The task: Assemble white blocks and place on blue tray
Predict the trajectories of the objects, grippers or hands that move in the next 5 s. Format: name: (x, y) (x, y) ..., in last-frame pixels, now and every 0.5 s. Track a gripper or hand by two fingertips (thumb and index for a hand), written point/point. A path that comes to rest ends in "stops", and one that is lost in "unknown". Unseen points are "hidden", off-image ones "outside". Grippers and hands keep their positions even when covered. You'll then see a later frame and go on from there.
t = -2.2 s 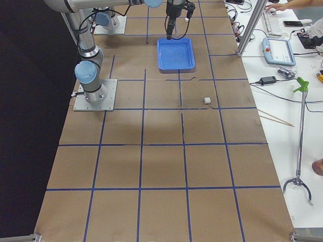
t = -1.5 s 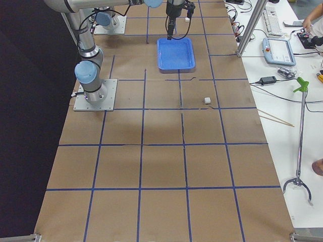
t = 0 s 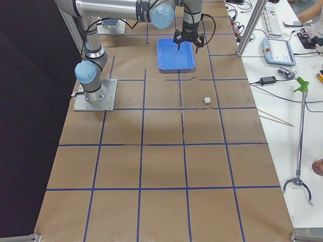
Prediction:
small white block: hidden hidden hidden (187, 20) (189, 21) (191, 23) (187, 30) (182, 37) (179, 43) (176, 49) (175, 51)
robot's left gripper: (190, 3)/(193, 8) (191, 14)/(193, 20) (189, 16)/(190, 22) (188, 18)/(189, 23) (189, 19)/(189, 21) (192, 22)/(191, 24) (191, 30)/(188, 32) (185, 38)/(181, 39) (178, 47)/(174, 48) (177, 51)/(173, 51) (181, 50)/(171, 50)
robot's right gripper: (180, 50)/(196, 53) (194, 61)/(210, 60) (203, 73)/(219, 71) (205, 89)/(221, 88) (204, 97)/(219, 97) (203, 101)/(216, 100) (201, 101)/(214, 100) (201, 101)/(213, 99) (202, 102)/(212, 100) (204, 101)/(209, 100) (205, 100)/(210, 100)

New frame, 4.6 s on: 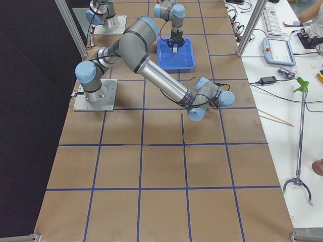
small white block: hidden hidden hidden hidden (189, 68) (185, 58) (182, 54) (180, 53) (178, 53) stops
human hand: outside outside outside outside (303, 27)/(304, 29) (298, 21)/(292, 20) (297, 24)/(288, 20) (296, 26)/(286, 21) stops
robot's left gripper: (177, 51)/(173, 51) (182, 49)/(170, 50) (182, 36)/(170, 37) (176, 13)/(165, 15) outside outside outside stops
robot's right gripper: (204, 101)/(209, 100) (205, 100)/(210, 99) (205, 92)/(211, 91) (195, 78)/(200, 78) (186, 69)/(191, 69) (182, 58)/(187, 59) (179, 52)/(183, 52) (176, 54)/(181, 54) stops

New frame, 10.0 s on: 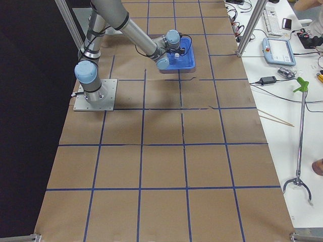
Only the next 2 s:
robot's right gripper: (171, 53)/(180, 54) (170, 50)/(182, 52) (171, 44)/(182, 50) (171, 38)/(177, 47) (169, 34)/(171, 44)

